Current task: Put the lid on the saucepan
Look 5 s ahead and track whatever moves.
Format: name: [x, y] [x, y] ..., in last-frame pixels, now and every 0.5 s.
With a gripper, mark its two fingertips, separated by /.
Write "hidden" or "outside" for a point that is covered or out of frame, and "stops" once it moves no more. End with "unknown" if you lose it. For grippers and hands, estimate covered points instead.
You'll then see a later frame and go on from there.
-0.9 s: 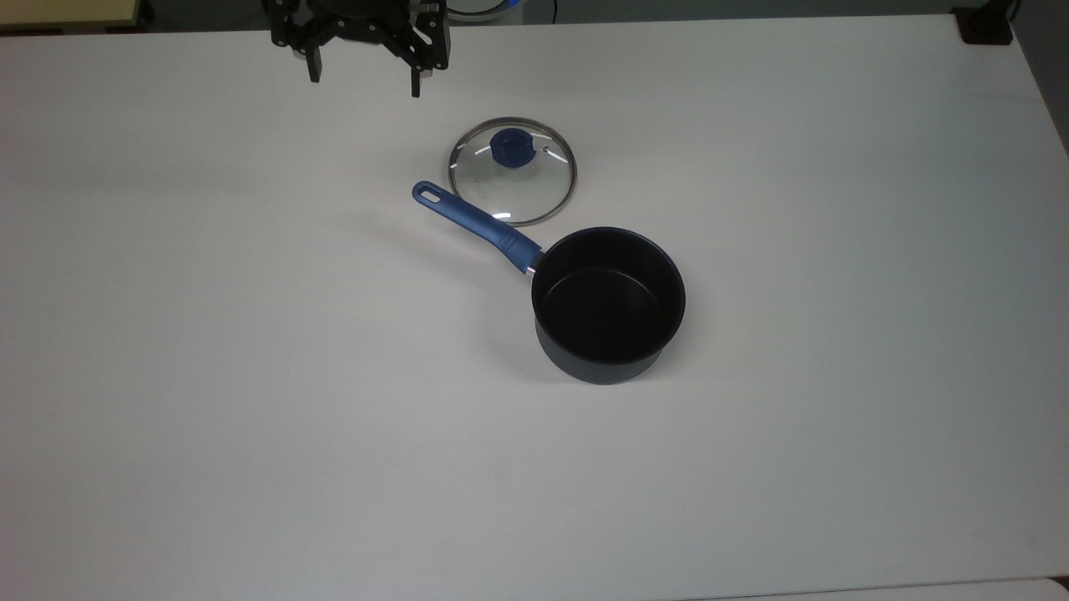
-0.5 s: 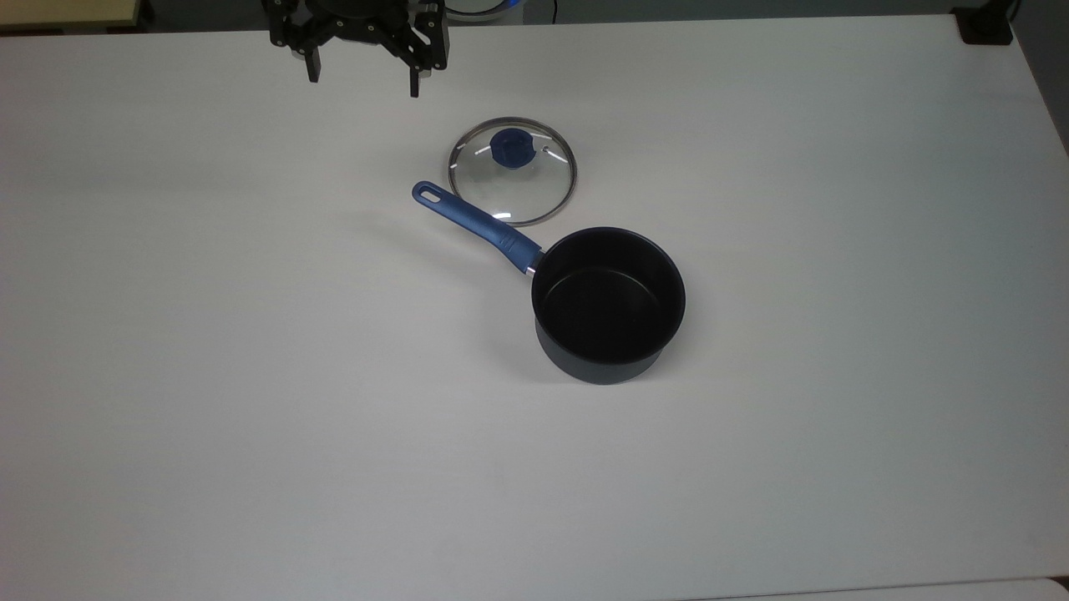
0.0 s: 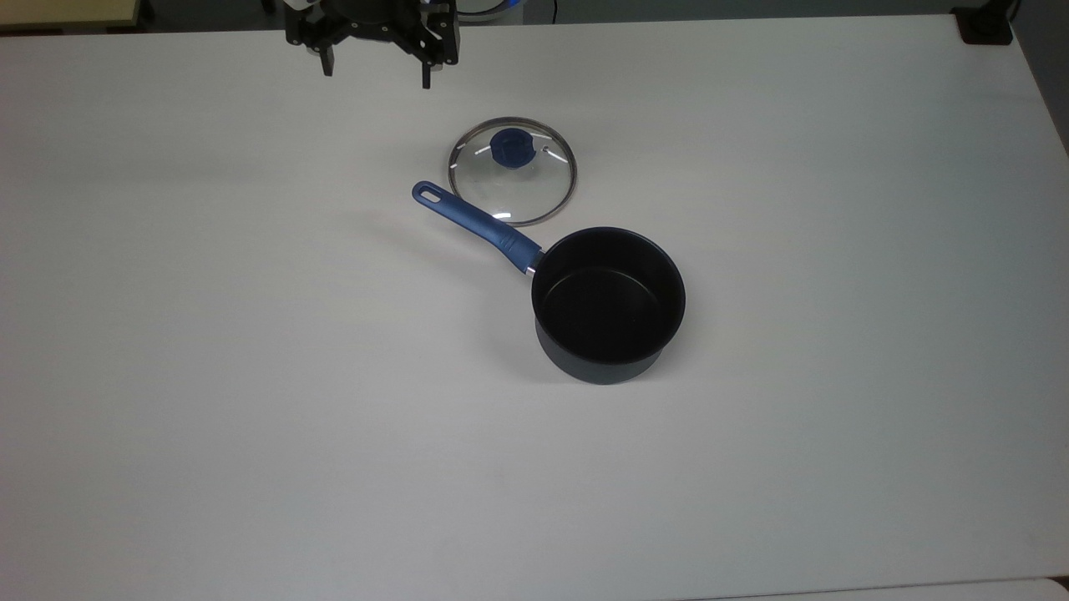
glass lid with blue knob: [513, 170] [513, 170] [513, 170] [514, 170] [512, 165] [516, 154] [545, 221] [585, 262] [605, 281] stops
gripper: [334, 70]/[423, 81] [414, 74]/[493, 73] [494, 109]/[563, 105] [495, 149]/[549, 145] [493, 153]/[536, 151] [488, 118]/[538, 116] [510, 195]/[562, 196] [573, 244]/[625, 248] [585, 256]/[636, 260] stops

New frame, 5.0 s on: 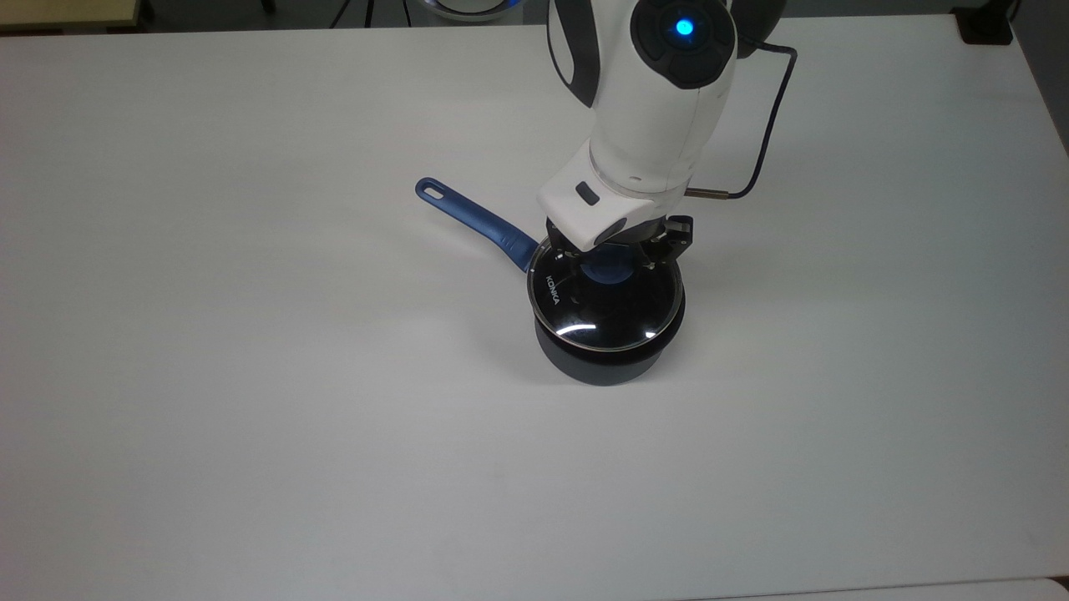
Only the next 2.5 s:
gripper: [583, 260]/[633, 266] [588, 266]/[638, 273] [588, 288]/[645, 297] [587, 281]/[669, 293] [480, 147]/[571, 155] [365, 66]/[454, 75]

